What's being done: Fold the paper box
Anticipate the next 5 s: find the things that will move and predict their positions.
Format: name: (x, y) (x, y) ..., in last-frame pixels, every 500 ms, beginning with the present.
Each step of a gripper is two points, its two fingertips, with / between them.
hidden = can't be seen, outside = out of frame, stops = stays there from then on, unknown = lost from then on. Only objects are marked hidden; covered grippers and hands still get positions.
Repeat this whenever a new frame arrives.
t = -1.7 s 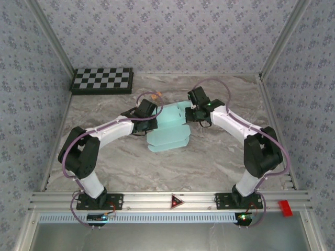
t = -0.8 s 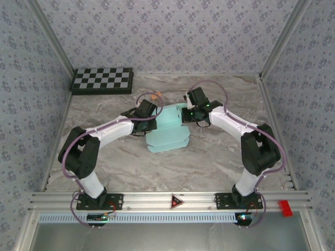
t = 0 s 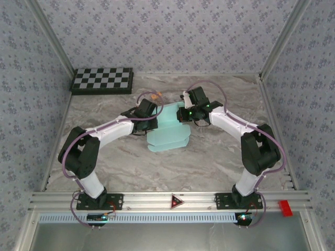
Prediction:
robot's right gripper: (178, 117)/(178, 117) (180, 114)/(180, 114) (192, 104)/(193, 104) (207, 111)/(208, 111) (197, 114)/(200, 114) (189, 118)/(192, 117) (184, 119)/(188, 118) (179, 120)/(185, 117) (180, 120)/(185, 117) (181, 118)/(186, 115) (183, 116)/(186, 115)

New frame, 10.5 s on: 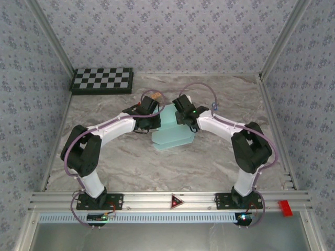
mint green paper box: (172, 127) (174, 125) (176, 118) (175, 113) (174, 110) (175, 111) (176, 113) (177, 115) (177, 119) (178, 120) (180, 121)
robot's left gripper: (156, 123)/(156, 123) (157, 122)/(158, 122) (160, 119)/(160, 118) (155, 121)/(156, 121) (156, 120)/(157, 119) (157, 121)/(158, 120) (157, 124)/(158, 123) (158, 126)/(158, 125) (158, 130)/(164, 122) (152, 123)/(162, 115) (138, 116)/(151, 114)
robot's right gripper: (181, 116)/(191, 115) (185, 111)/(195, 110) (195, 107)/(206, 107) (197, 112)/(207, 115) (184, 120)/(193, 122) (183, 120)/(189, 122) (184, 120)/(187, 121) (187, 121)/(187, 121) (190, 123)/(191, 123) (195, 120)/(195, 120) (194, 116)/(194, 116)

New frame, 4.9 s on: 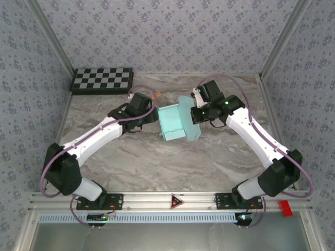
mint green paper box: (179, 120) (182, 127) (183, 131) stops
robot's left gripper: (140, 116)/(153, 113) (127, 117)/(141, 118) (130, 119)/(143, 121) (132, 122)/(144, 126) (134, 122)/(145, 127) (137, 123)/(148, 129) (146, 122)/(154, 128) (152, 119)/(158, 126) (158, 116)/(162, 123) (163, 115)/(166, 122) (166, 116)/(167, 121)
robot's right gripper: (194, 116)/(194, 116) (191, 116)/(191, 116) (187, 118)/(187, 118) (186, 117)/(186, 116) (184, 115)/(184, 113) (182, 115)/(183, 105) (193, 112)/(199, 102) (199, 134)/(208, 130) (197, 132)/(207, 129) (199, 130)/(209, 128) (200, 128)/(209, 127)

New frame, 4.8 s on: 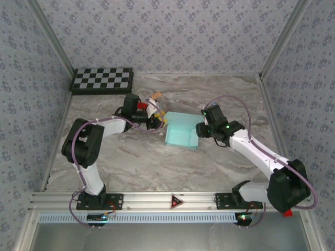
mint green paper box: (183, 130) (183, 130) (182, 128) (179, 128) (175, 127) stops
robot's left gripper: (165, 115)/(167, 121) (166, 118)/(167, 119) (164, 119)/(164, 119) (157, 122)/(157, 122) stops
robot's right gripper: (200, 129)/(209, 127) (199, 129)/(208, 127) (198, 124)/(207, 123) (196, 126)/(205, 126) (192, 130)/(199, 130) (189, 127)/(194, 128) (186, 129)/(191, 130) (187, 131)/(191, 131) stops

